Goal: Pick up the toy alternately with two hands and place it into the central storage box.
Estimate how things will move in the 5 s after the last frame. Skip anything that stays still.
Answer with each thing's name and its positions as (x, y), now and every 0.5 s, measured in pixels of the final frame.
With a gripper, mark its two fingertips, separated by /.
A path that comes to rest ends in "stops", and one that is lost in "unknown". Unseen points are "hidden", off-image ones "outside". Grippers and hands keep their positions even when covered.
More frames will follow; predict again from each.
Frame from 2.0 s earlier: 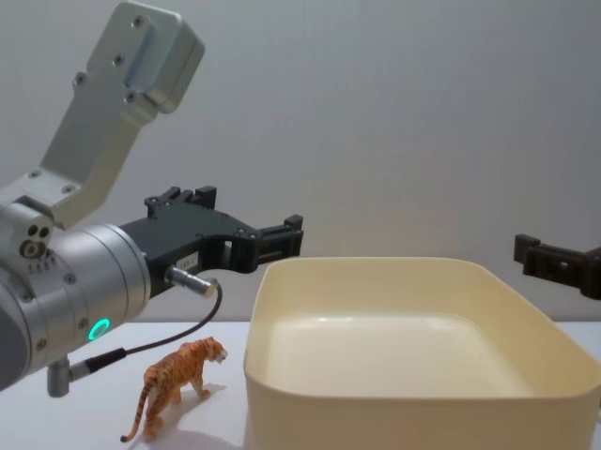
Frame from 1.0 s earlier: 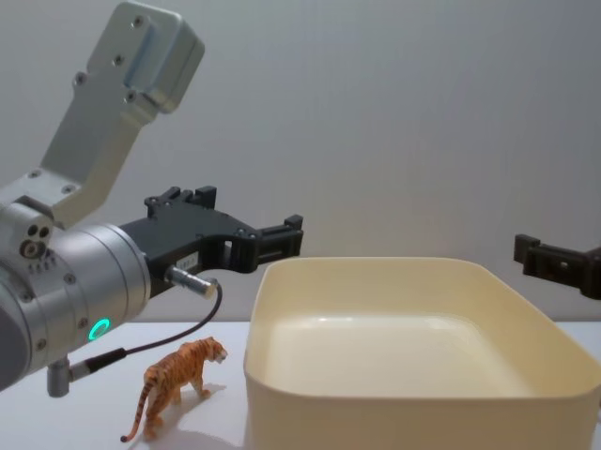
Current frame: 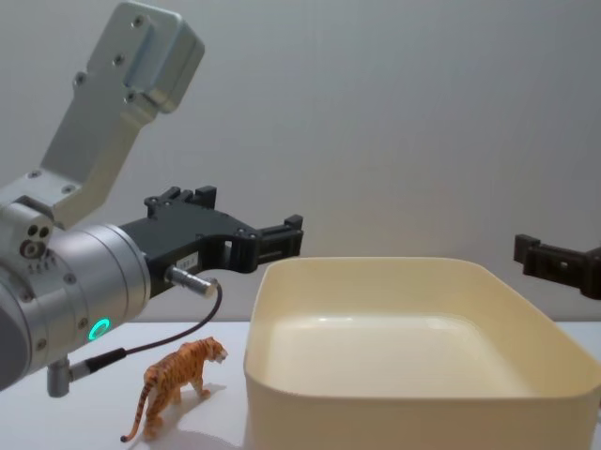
right gripper: (522, 247)/(599, 231) (522, 247)/(599, 231) (522, 247)/(599, 231) (517, 249)/(599, 233) (523, 266)/(599, 247) outside outside outside outside outside outside

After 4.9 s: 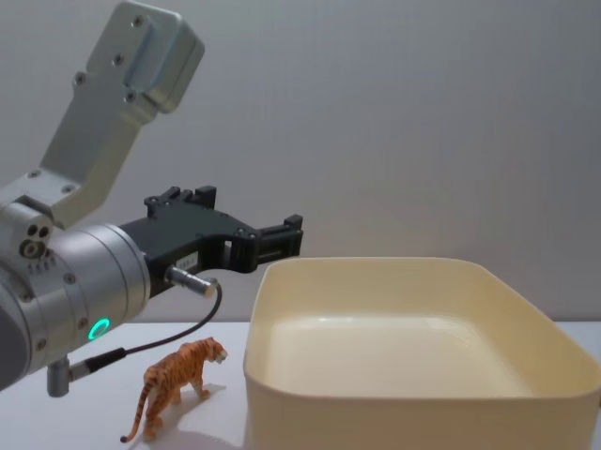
tan toy animal: hidden hidden hidden hidden (486, 304) (477, 367) (474, 382) stops
right gripper: outside outside outside outside (481, 276)/(516, 262) (446, 280)/(504, 259) (522, 271)/(581, 250) outside outside outside outside

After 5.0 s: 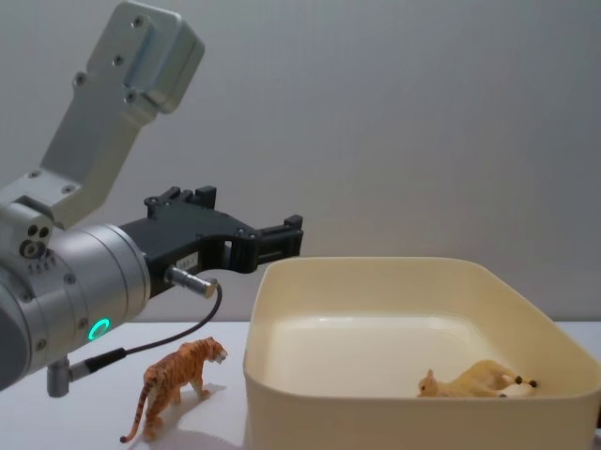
tan toy animal: (474, 382) (474, 382) (474, 382) (474, 382) (474, 382) (474, 382) (481, 382) (488, 385) stops
black toy bear: hidden hidden hidden hidden hidden (472, 232) (408, 368) (382, 371) stops
left gripper: (208, 196)/(295, 227) (208, 196)/(295, 227) (208, 196)/(295, 227) (208, 196)/(295, 227) (208, 196)/(295, 227) (208, 196)/(295, 227) (207, 196)/(294, 227) (187, 208)/(276, 237) (106, 260)/(203, 284) (69, 307)/(167, 329) (98, 339)/(186, 362)
right gripper: outside outside outside outside outside (456, 246)/(483, 235) (405, 245)/(450, 229) (364, 245)/(428, 224) (355, 244)/(421, 223) (350, 244)/(416, 222) (348, 244)/(415, 222)

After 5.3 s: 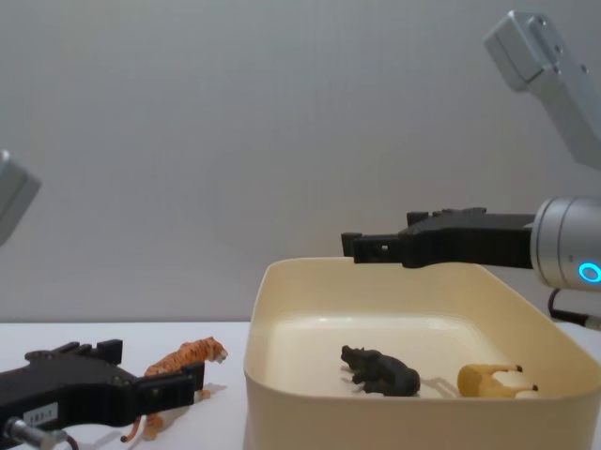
orange striped toy tiger: (175, 377) (175, 377) (175, 377) (175, 377) (177, 372) (181, 347) (191, 304) (228, 280) (259, 251) (286, 240) (309, 296)
left gripper: (113, 351)/(196, 374) (119, 357)/(199, 378) (125, 364)/(202, 383) (135, 370)/(204, 385) (156, 367)/(201, 377) (170, 344)/(196, 351) (180, 301)/(206, 309) (220, 277)/(243, 286) (252, 250)/(274, 257) (280, 240)/(301, 246) (306, 243)/(332, 257)
right gripper: (348, 244)/(415, 222) (348, 244)/(415, 222) (348, 244)/(415, 222) (348, 244)/(415, 222) (348, 243)/(415, 221) (353, 234)/(420, 213) (390, 211)/(458, 188) (452, 208)/(524, 183) (488, 209)/(562, 183) (498, 211)/(572, 185) (501, 211)/(576, 186)

